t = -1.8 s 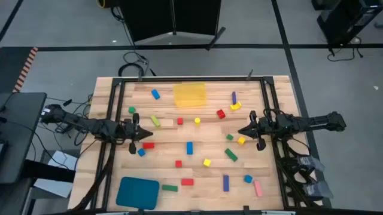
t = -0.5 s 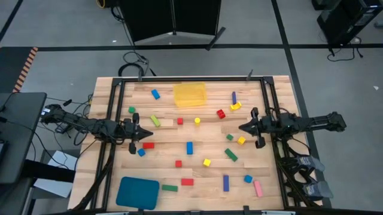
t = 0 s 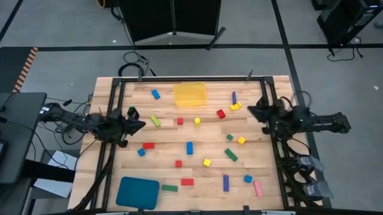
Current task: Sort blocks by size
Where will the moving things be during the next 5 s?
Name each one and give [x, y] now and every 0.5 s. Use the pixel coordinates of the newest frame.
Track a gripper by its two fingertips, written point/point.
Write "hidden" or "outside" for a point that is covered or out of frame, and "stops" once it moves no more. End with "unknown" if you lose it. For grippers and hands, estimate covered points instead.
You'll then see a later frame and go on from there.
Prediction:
yellow cube: [241, 140] [241, 140] hidden hidden hidden hidden [208, 99] [203, 97] [197, 94] [191, 92] [190, 91]
robot's left gripper: [147, 124]/[147, 125] [161, 119]/[161, 120] [166, 121]/[168, 128] [166, 120]/[168, 128] [166, 120]/[169, 128] [167, 122]/[169, 129] [169, 125]/[172, 132] [169, 124]/[172, 131] [160, 119]/[163, 126] [160, 118]/[158, 126] [156, 118]/[154, 125]
robot's right gripper: [245, 109]/[245, 108] [228, 126]/[228, 125] [239, 132]/[240, 129] [238, 145]/[243, 134] [237, 145]/[242, 136] [239, 141]/[241, 137] [207, 107]/[210, 103] [193, 87]/[198, 82] [187, 91]/[192, 79] [191, 112]/[193, 99] [193, 122]/[195, 108]

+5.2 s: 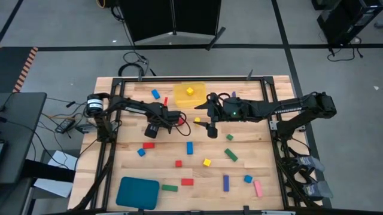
red cube: hidden hidden [221, 113] [221, 113] hidden hidden hidden [207, 104] [196, 87] [197, 96] [197, 96]
robot's left gripper: [156, 118]/[154, 125] [155, 122]/[154, 125] [160, 126]/[159, 130] [150, 167]/[148, 172] [139, 194]/[138, 199] [148, 187]/[146, 204] [163, 156]/[164, 170] [170, 126]/[174, 137] [173, 121]/[176, 130] [154, 132]/[156, 143] [149, 139]/[151, 150]
robot's right gripper: [194, 123]/[195, 109] [202, 128]/[204, 115] [216, 125]/[220, 115] [217, 118]/[223, 110] [217, 114]/[224, 106] [218, 115]/[226, 107] [218, 114]/[221, 110] [203, 104]/[207, 100] [191, 88]/[197, 81] [192, 98]/[198, 85] [202, 110]/[208, 96]

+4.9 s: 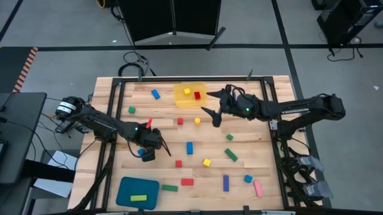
yellow cylinder: [197, 121] [197, 121] [197, 121] [197, 121] [197, 121] [197, 121] [196, 122] [188, 130] [173, 149] [161, 167] [149, 184]
robot's left gripper: [151, 139]/[152, 150] [150, 142]/[150, 149] [158, 144]/[158, 149] [149, 181]/[147, 187] [139, 193]/[140, 202] [141, 190]/[142, 205] [148, 184]/[148, 196] [153, 156]/[155, 167] [136, 118]/[140, 128] [130, 108]/[133, 115] [131, 113]/[134, 121]
robot's right gripper: [201, 108]/[207, 94] [204, 121]/[210, 106] [201, 137]/[205, 123] [199, 138]/[204, 125] [195, 133]/[202, 122] [193, 125]/[201, 116] [194, 119]/[197, 116] [183, 131]/[185, 126] [164, 154]/[163, 147] [145, 192]/[143, 185] [137, 199]/[136, 183]

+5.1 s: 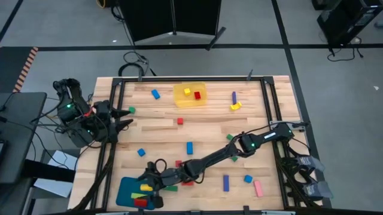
blue cube: [141, 152] [141, 152] [141, 152] [141, 152] hidden [141, 152] [141, 152] [141, 152] hidden [179, 96] hidden
robot's left gripper: [131, 113]/[134, 121] [131, 112]/[134, 121] [128, 105]/[132, 113] [136, 127]/[140, 133] [145, 144]/[151, 149] [139, 142]/[148, 151] [140, 147]/[147, 155] [138, 150]/[145, 157] [144, 149]/[147, 153] [177, 99]/[180, 102] [186, 92]/[190, 94]
robot's right gripper: [136, 199]/[134, 181] [147, 161]/[148, 153] [197, 108]/[198, 108] [211, 91]/[211, 90] [220, 85]/[221, 84] [226, 84]/[226, 83] [226, 83]/[226, 83] [226, 84]/[226, 83] [226, 83]/[227, 83] [228, 80]/[228, 80] [233, 83]/[235, 81]

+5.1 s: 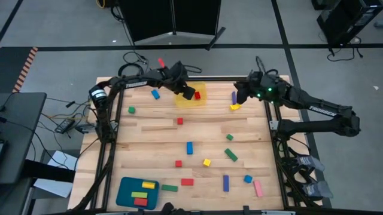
long purple block: [234, 98] hidden hidden hidden hidden hidden [149, 162] [149, 174] [149, 195] [145, 195] [145, 195]
robot's left gripper: [186, 91]/[192, 94] [183, 71]/[191, 75] [167, 58]/[174, 62] [162, 63]/[166, 69] [147, 77]/[153, 83] [145, 76]/[153, 79] [151, 84]/[154, 90] [139, 84]/[139, 91] [141, 82]/[143, 89] [137, 91]/[144, 98] [135, 92]/[140, 101]
robot's right gripper: [234, 85]/[237, 83] [233, 98]/[240, 97] [230, 100]/[238, 98] [231, 103]/[234, 102] [221, 96]/[222, 96] [194, 120]/[194, 119] [161, 153]/[162, 151] [151, 189]/[151, 187] [151, 200]/[151, 194] [153, 162]/[154, 154] [185, 133]/[187, 126]

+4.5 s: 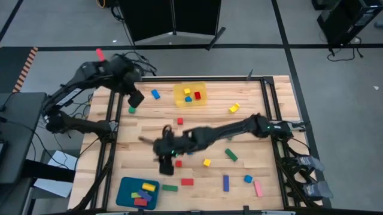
robot's left gripper: [136, 91]/[143, 99] [135, 93]/[140, 101] [131, 104]/[139, 112] [131, 108]/[142, 112] [127, 107]/[138, 110] [127, 106]/[139, 109] [128, 108]/[139, 110] [129, 113]/[138, 115] [131, 112]/[139, 113] [134, 112]/[138, 112] [157, 93]/[161, 94]
robot's right gripper: [154, 159]/[155, 150] [188, 132]/[190, 125] [211, 120]/[213, 114] [212, 119]/[214, 113] [211, 119]/[214, 113] [211, 117]/[213, 111] [210, 116]/[213, 110] [211, 115]/[213, 109] stops

